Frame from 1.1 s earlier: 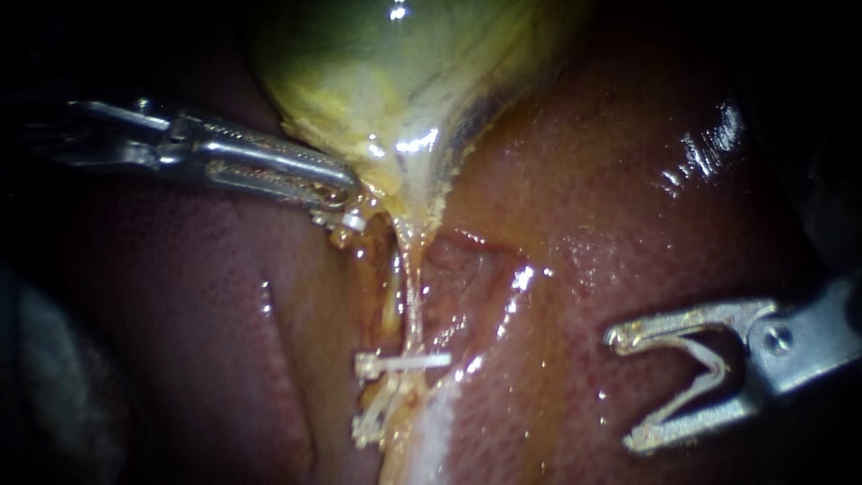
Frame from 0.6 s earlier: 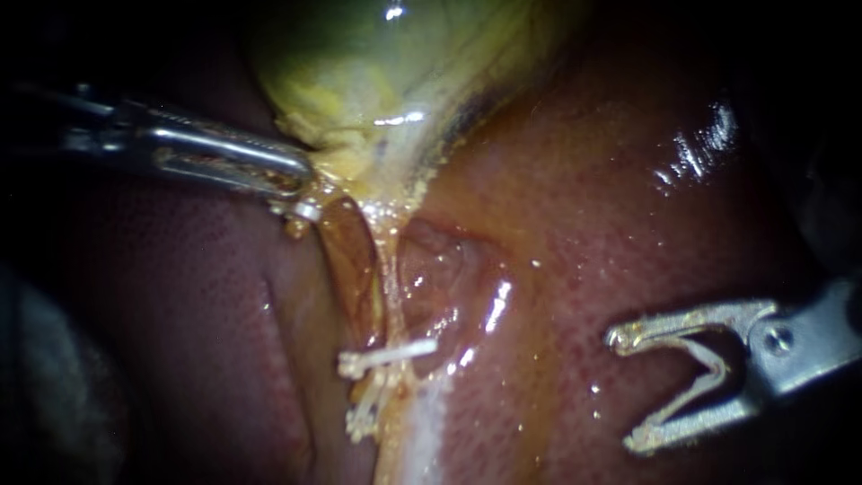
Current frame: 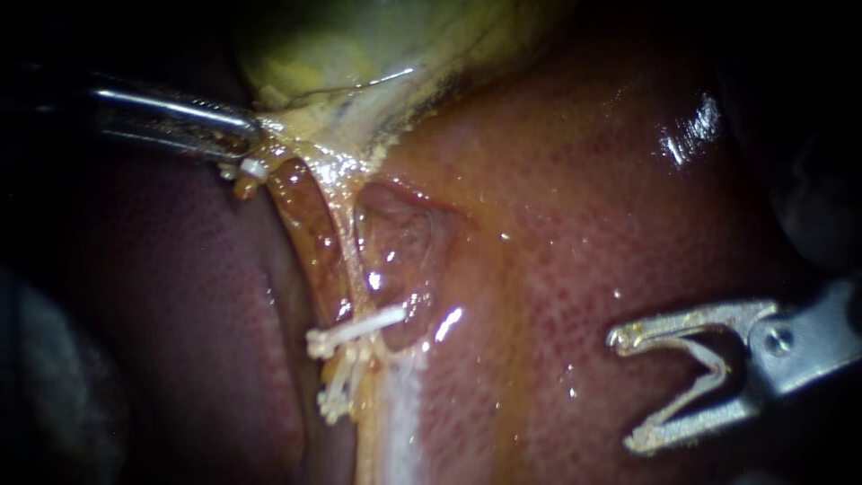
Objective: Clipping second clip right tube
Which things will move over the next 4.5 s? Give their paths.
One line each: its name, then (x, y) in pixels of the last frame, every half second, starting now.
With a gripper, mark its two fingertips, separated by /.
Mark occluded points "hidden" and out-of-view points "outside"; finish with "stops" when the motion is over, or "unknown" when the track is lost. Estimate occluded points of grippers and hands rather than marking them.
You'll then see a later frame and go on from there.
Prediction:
white surgical clip: (677, 380) (579, 339) (488, 296) (425, 290) (374, 310) (327, 342) (323, 350) (314, 355) (311, 349) (312, 342)
thin tissue tube: (354, 272) (354, 273) (355, 275) (356, 276) (356, 276) (331, 287) (326, 292) (322, 299) (324, 298) (327, 294)
right gripper: (610, 339)/(629, 443) (520, 300)/(520, 396) (439, 259)/(420, 344) (384, 254)/(358, 330) (338, 275)/(311, 348) (283, 314)/(264, 383) (272, 319)/(255, 395) (259, 334)/(246, 399) (252, 343)/(245, 379) (250, 339)/(249, 360)

